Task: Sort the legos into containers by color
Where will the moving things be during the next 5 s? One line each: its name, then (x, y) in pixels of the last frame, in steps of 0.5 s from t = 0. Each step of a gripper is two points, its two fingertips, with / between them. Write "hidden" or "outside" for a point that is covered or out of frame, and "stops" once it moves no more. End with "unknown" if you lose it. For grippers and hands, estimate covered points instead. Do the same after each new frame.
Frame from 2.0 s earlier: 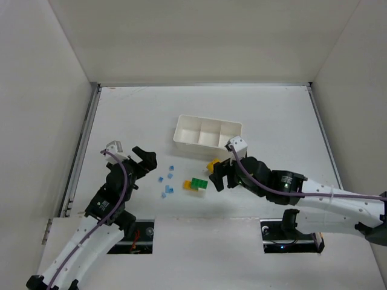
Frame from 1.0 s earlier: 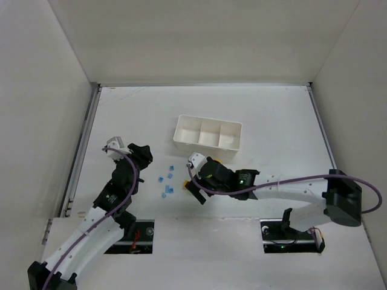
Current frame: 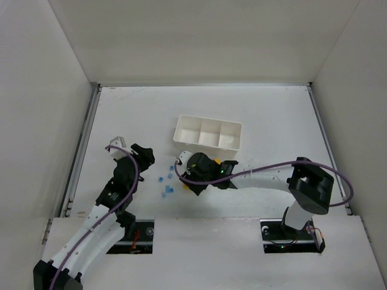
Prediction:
long yellow brick: (190, 185) (190, 185) (198, 163) (201, 156) (200, 155) (195, 150) (188, 136) (187, 138) hidden hidden hidden
long green brick: hidden hidden (207, 158) (207, 158) (209, 157) (216, 150) (215, 150) (212, 152) (207, 149) (201, 146) (198, 147)
small green brick: hidden hidden hidden hidden hidden (221, 151) (219, 152) (215, 154) (210, 151) (205, 148) (200, 149)
small green brick: hidden hidden (204, 159) (205, 159) (207, 158) (213, 151) (211, 152) (208, 154) (203, 151) (198, 147) (194, 148)
robot's left gripper: (141, 154)/(150, 149) (141, 154)/(152, 149) (160, 150)/(170, 145) (190, 156)/(199, 155) (196, 151)/(201, 151) (190, 146)/(195, 145) (184, 128)/(189, 126) (182, 126)/(193, 122) (187, 147)/(193, 136) (198, 151)/(200, 138) (200, 150)/(200, 141)
robot's right gripper: (191, 188)/(198, 178) (193, 186)/(197, 180) (200, 160)/(205, 156) (202, 159)/(208, 155) (202, 159)/(207, 155) (211, 152)/(216, 149) (208, 153)/(214, 150) (206, 154)/(211, 151) (201, 149)/(206, 147) (195, 148)/(200, 145) (190, 148)/(196, 145)

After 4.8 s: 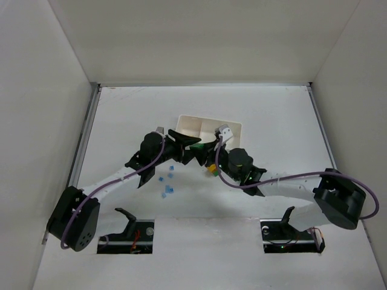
long green brick: (198, 146) (197, 149) (196, 150) (192, 149) (193, 151) (195, 151) (205, 141) (209, 131) (209, 134) stops
small green brick: (201, 149) (198, 150) (194, 151) (190, 149) (190, 150) (188, 148) (185, 147) (183, 149) (183, 149) (189, 150) (192, 150)
small green brick: (194, 148) (194, 147) (192, 146) (187, 145) (188, 146) (185, 146) (182, 146) (180, 147) (180, 147) (186, 148) (189, 148)
robot's left gripper: (199, 150)/(200, 139) (200, 147)/(200, 140) (196, 147)/(196, 140) (190, 143)/(191, 137) (190, 144)/(191, 138) (191, 144)/(192, 139) (184, 143)/(186, 138) (183, 144)/(185, 140) (183, 145)/(185, 140) (188, 146)/(190, 141) (194, 148)/(196, 143)
robot's right gripper: (191, 149)/(197, 145) (190, 147)/(197, 143) (185, 151)/(201, 142) (187, 157)/(201, 149) (188, 160)/(198, 155) (190, 159)/(195, 156) (198, 150)/(204, 147) (203, 136)/(209, 134) (205, 136)/(217, 136) (191, 152)/(204, 143) (189, 155)/(198, 148)

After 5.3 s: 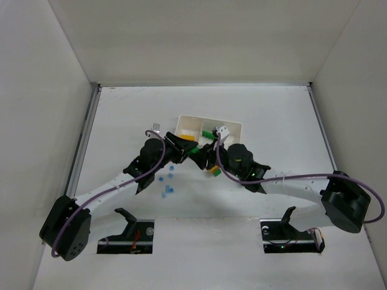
small green brick: (194, 150) (197, 149) (199, 147) (199, 147) (203, 143) (206, 132) (204, 140) stops
small green brick: (191, 149) (192, 149) (194, 147) (194, 147) (185, 141) (185, 140) (194, 135) (208, 134) (213, 143) (213, 143) hidden
robot's left gripper: (194, 148)/(197, 143) (193, 148)/(196, 142) (194, 146)/(196, 142) (193, 146)/(195, 141) (179, 139)/(181, 135) (182, 139)/(185, 135) (191, 134)/(195, 130) (202, 128)/(209, 125) (193, 126)/(202, 122) (174, 136)/(182, 132) (171, 143)/(180, 139)
robot's right gripper: (190, 154)/(196, 151) (192, 153)/(198, 150) (195, 152)/(201, 148) (195, 152)/(201, 148) (199, 150)/(205, 147) (205, 133)/(213, 131) (216, 131)/(224, 130) (212, 157)/(229, 154) (204, 166)/(222, 161) (205, 167)/(223, 161) (209, 167)/(222, 163)

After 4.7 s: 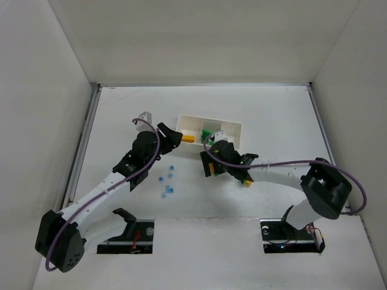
long yellow brick: (213, 166) (215, 159) (212, 151) (204, 145) (204, 144) (205, 144) (208, 144) (216, 142) (225, 142) (223, 142) (208, 133)
small green brick: (217, 172) hidden hidden (198, 148) (196, 146) (197, 144) (198, 143) (193, 139) (205, 136) (214, 135) (215, 135)
robot's left gripper: (172, 138)/(181, 134) (171, 148)/(181, 144) (179, 154)/(189, 151) (185, 154)/(196, 155) (192, 149)/(200, 150) (196, 146)/(200, 147) (197, 146)/(201, 147) (190, 142)/(194, 142) (204, 131)/(208, 131) (202, 127)/(214, 127) (159, 136)/(169, 131)
robot's right gripper: (205, 168)/(223, 162) (209, 166)/(222, 161) (202, 144)/(215, 143) (197, 138)/(207, 141) (197, 141)/(204, 146) (199, 139)/(204, 145) (204, 140)/(208, 146) (213, 138)/(215, 143) (220, 139)/(225, 144) (223, 141)/(231, 144) (194, 131)/(205, 133)

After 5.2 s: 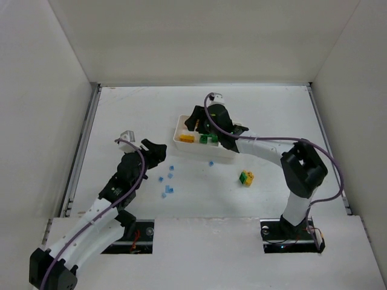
long yellow brick: (197, 124) (186, 133) stops
green brick: (243, 178) (243, 178) (243, 178) (243, 178) (243, 178) hidden hidden hidden (216, 164) (213, 164) (212, 162)
curved yellow brick: (247, 179) (247, 179) (247, 179) (247, 179) (247, 179) hidden hidden (241, 176) (221, 166) stops
small yellow brick: (250, 176) (250, 176) hidden hidden (250, 176) hidden hidden (244, 176) (226, 166) stops
robot's left gripper: (155, 150)/(165, 145) (160, 154)/(170, 150) (175, 158)/(185, 156) (197, 167)/(208, 167) (233, 167)/(245, 170) (239, 173)/(251, 177) (239, 173)/(248, 176) (234, 172)/(237, 173) (213, 162)/(217, 162) stops
robot's right gripper: (187, 122)/(199, 124) (203, 129)/(210, 130) (229, 166)/(246, 167) (244, 162)/(260, 166) (266, 154)/(274, 160) (263, 154)/(273, 162) (260, 156)/(271, 164) (256, 156)/(268, 164) (233, 159)/(246, 164) (216, 160)/(226, 164) (218, 160)/(222, 161)

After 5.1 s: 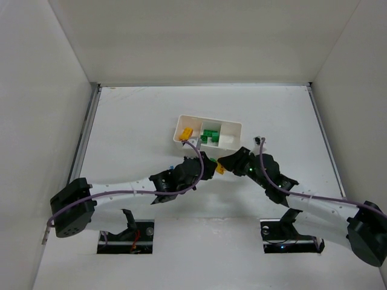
green brick: (212, 161) (207, 146) (200, 130) (179, 129) (164, 136) (168, 143) (174, 144) (179, 146) (175, 143) stops
curved yellow brick: (220, 166) (215, 149) (208, 133) (187, 129) (173, 136) (176, 143) (182, 145) (187, 147) (192, 144) (192, 140) (188, 137)
small yellow brick: (224, 167) (233, 162) (231, 160) (209, 145) (195, 135) (194, 139) hidden hidden hidden hidden hidden
robot's left gripper: (213, 163)/(216, 163) (201, 147)/(205, 147) (201, 129)/(204, 129) (174, 126)/(177, 125) (164, 142)/(167, 142) (167, 144)/(170, 143) (175, 146)/(177, 145) (180, 147)/(182, 146) (175, 144)/(178, 143) (169, 141)/(171, 140) (174, 145)/(177, 144)
robot's right gripper: (219, 159)/(223, 160) (232, 153)/(235, 154) (231, 156)/(235, 158) (204, 135)/(209, 137) (186, 119)/(193, 120) (189, 120)/(202, 122) (190, 134)/(200, 136) (184, 144)/(190, 145) (189, 140)/(192, 141) (190, 125)/(194, 127) (192, 119)/(201, 122)

